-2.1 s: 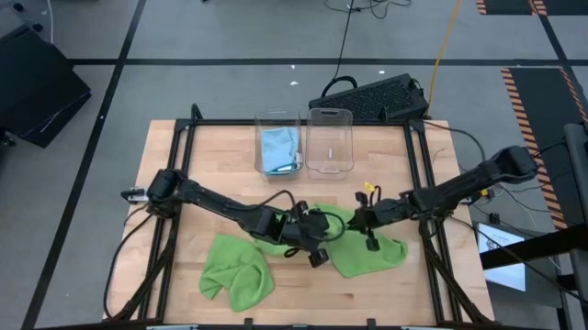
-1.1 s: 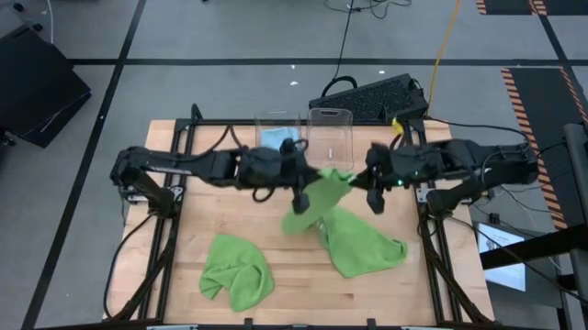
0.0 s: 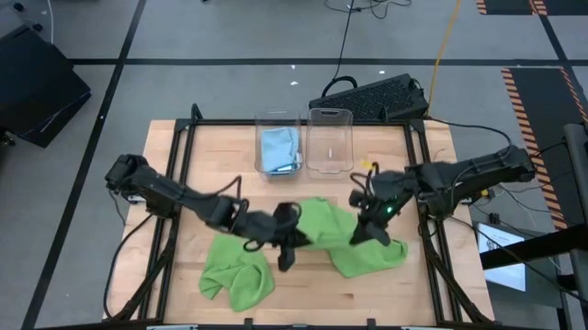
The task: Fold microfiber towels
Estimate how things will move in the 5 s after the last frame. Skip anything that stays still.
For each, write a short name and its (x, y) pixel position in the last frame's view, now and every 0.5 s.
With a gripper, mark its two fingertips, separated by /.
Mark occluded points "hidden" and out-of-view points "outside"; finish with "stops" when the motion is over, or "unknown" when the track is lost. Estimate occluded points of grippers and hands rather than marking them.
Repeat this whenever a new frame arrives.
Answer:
green microfiber towel: (323, 225) (316, 236) (312, 237) (311, 235) stops
robot's left gripper: (311, 242)/(311, 243) (300, 257)/(300, 257) (296, 235)/(296, 235) (299, 223)/(299, 223) (302, 250)/(302, 250) (298, 221)/(298, 221) (297, 218)/(298, 219) (292, 207)/(296, 215) (291, 217)/(296, 223) (282, 230)/(294, 234) (288, 240)/(298, 242)
robot's right gripper: (352, 246)/(352, 246) (341, 256)/(341, 256) (328, 230)/(328, 230) (330, 225)/(330, 225) (340, 251)/(340, 251) (331, 227)/(331, 227) (331, 223)/(331, 223) (329, 220)/(333, 217) (333, 221)/(338, 216) (334, 228)/(339, 222) (338, 234)/(342, 227)

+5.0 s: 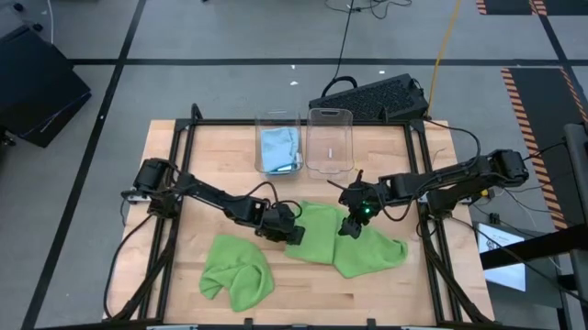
green microfiber towel: (312, 232) (311, 237) (309, 238) (307, 239) stops
robot's left gripper: (288, 240)/(298, 242) (295, 256)/(296, 257) (289, 255)/(293, 258) (282, 250)/(290, 256) (304, 247)/(306, 254) (297, 259)/(297, 260) (303, 235)/(303, 237) (295, 227)/(296, 229) (292, 255)/(292, 258) (273, 258)/(269, 276) (286, 256)/(282, 271)
robot's right gripper: (338, 234)/(342, 227) (332, 234)/(337, 228) (328, 231)/(333, 227) (327, 233)/(331, 228) (317, 232)/(318, 231) (318, 228)/(318, 228) (318, 220)/(318, 220) (327, 235)/(327, 235) (335, 260)/(334, 257) (331, 272)/(328, 259) (323, 278)/(318, 262)

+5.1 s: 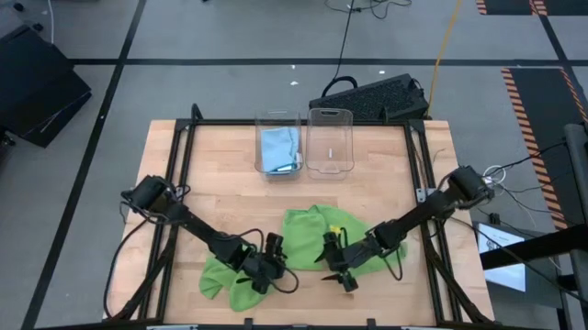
green microfiber towel: (303, 239) (303, 239) (304, 239) (304, 240) (304, 242) (304, 247) (304, 253) (301, 247) stops
robot's left gripper: (286, 257)/(282, 270) (285, 258)/(283, 268) (285, 257)/(284, 265) (287, 256)/(286, 263) (287, 259)/(286, 262) (286, 267)/(286, 267) (287, 275)/(287, 276) (289, 247)/(289, 248) (287, 243)/(287, 245) (287, 235)/(289, 241) (297, 235)/(299, 241)
robot's right gripper: (321, 279)/(315, 263) (319, 270)/(316, 256) (320, 274)/(316, 261) (320, 273)/(317, 261) (319, 267)/(318, 265) (318, 272)/(318, 272) (319, 276)/(319, 276) (316, 255)/(316, 254) (315, 248)/(315, 245) (312, 244)/(316, 234) (322, 240)/(326, 228)

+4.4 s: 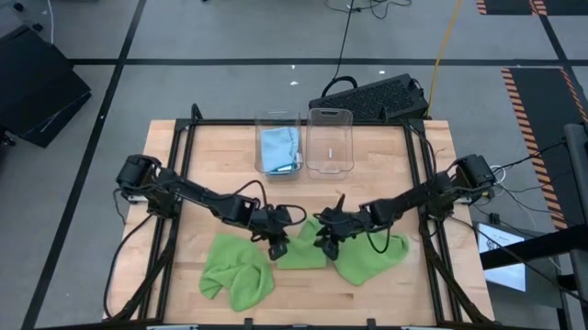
robot's left gripper: (287, 237)/(288, 242) (294, 235)/(295, 241) (303, 237)/(304, 243) (295, 243)/(295, 243) (294, 241)/(294, 241) (303, 248)/(303, 248) (287, 266)/(287, 267) (288, 263)/(288, 264) (293, 252)/(293, 253) (286, 253)/(286, 254) (290, 256)/(291, 256)
robot's right gripper: (313, 244)/(316, 235) (321, 241)/(325, 229) (309, 248)/(309, 239) (306, 241)/(306, 241) (305, 237)/(305, 237) (321, 250)/(326, 250) (325, 264)/(333, 267) (310, 268)/(321, 271) (307, 262)/(319, 266) (305, 258)/(317, 261) (305, 258)/(315, 261)

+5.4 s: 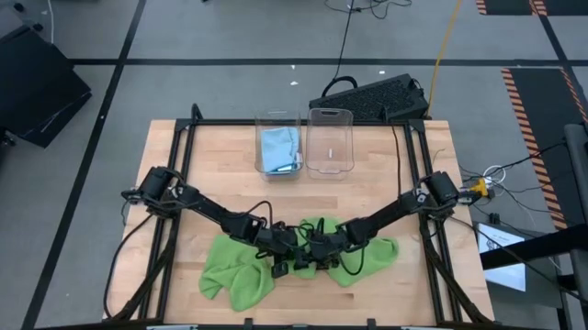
green microfiber towel: (300, 250) (300, 248) (299, 240) (302, 220) (322, 158) (325, 120) (326, 110) (328, 103) (329, 113) (325, 153) (321, 160)
robot's left gripper: (292, 258)/(292, 258) (292, 258)/(292, 259) (286, 244)/(287, 250) (267, 218)/(273, 225) (289, 196)/(293, 202) (301, 140)/(302, 138) (313, 118)/(317, 116) (320, 107)/(321, 107) (323, 116)/(323, 116) (320, 154)/(320, 155) (317, 156)/(317, 158)
robot's right gripper: (293, 268)/(304, 269) (296, 264)/(301, 264) (298, 258)/(298, 258) (305, 229)/(306, 229) (322, 172)/(323, 172) (323, 135)/(323, 135) (320, 125)/(320, 125) (322, 119)/(322, 119) (329, 149)/(332, 146) (356, 159)/(355, 141) (342, 170)/(336, 145)

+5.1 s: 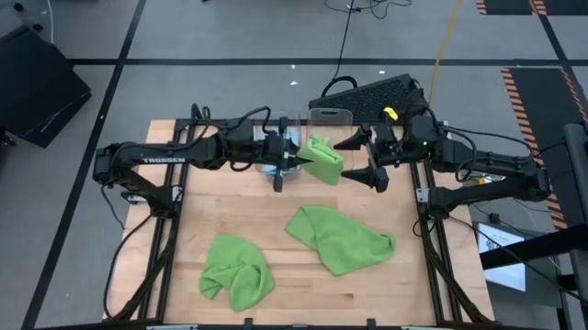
green microfiber towel: (321, 159) (318, 143) (318, 145) (319, 148) (320, 150) (323, 135) (326, 125) (325, 133) (325, 142) (326, 145) (330, 145)
robot's left gripper: (316, 155)/(316, 157) (314, 141)/(314, 143) (316, 155)/(316, 158) (316, 154)/(316, 156) (313, 144)/(314, 149) (281, 145)/(291, 156) (268, 146)/(276, 154) stops
robot's right gripper: (341, 171)/(334, 147) (327, 153)/(329, 131) (322, 153)/(321, 131) (317, 152)/(316, 146) (319, 142)/(319, 141) (329, 125)/(329, 125) (325, 119)/(325, 119) (323, 131)/(324, 132) (324, 140)/(324, 140) (324, 141)/(327, 142) (327, 134)/(337, 138)

